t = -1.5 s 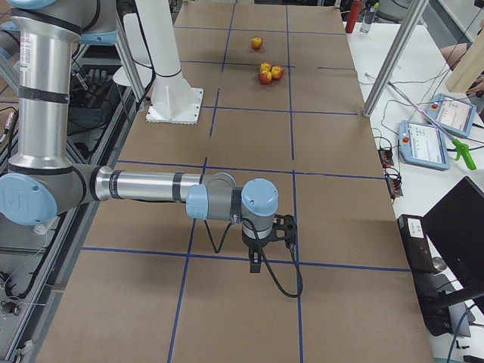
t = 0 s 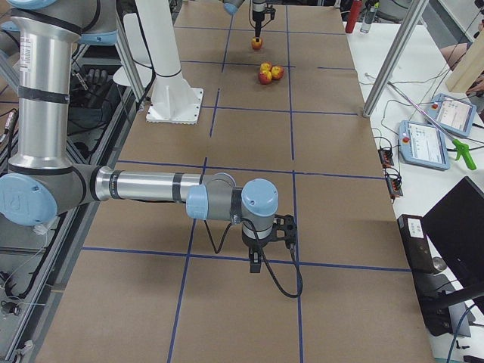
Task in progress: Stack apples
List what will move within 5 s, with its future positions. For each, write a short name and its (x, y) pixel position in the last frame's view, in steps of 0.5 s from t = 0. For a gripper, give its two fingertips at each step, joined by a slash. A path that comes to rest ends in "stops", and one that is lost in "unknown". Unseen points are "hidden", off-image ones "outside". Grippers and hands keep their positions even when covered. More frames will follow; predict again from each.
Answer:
red-yellow apple: (257, 43) (257, 43) (257, 43) (258, 43) (260, 44) (263, 48) (266, 54) (269, 61) stops
robot's left gripper: (260, 39)/(259, 46) (260, 40)/(259, 47) (259, 42)/(258, 50) (258, 46)/(256, 52) (259, 46)/(257, 51) (268, 52)/(268, 57) (270, 60)/(270, 66) (269, 64)/(269, 70) stops

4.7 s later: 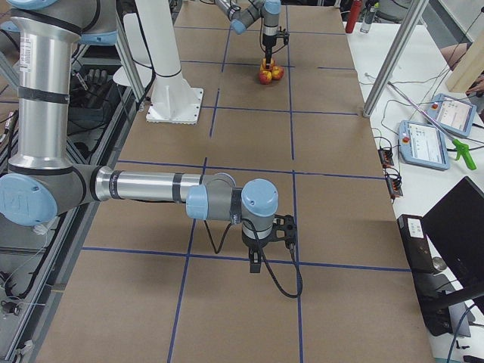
robot's left gripper: (268, 66)/(268, 72) (268, 66)/(268, 72) (268, 64)/(268, 71) (270, 55)/(270, 62) (275, 36)/(276, 43) (273, 16)/(271, 24) outside/(264, 6) outside/(257, 1) outside stops

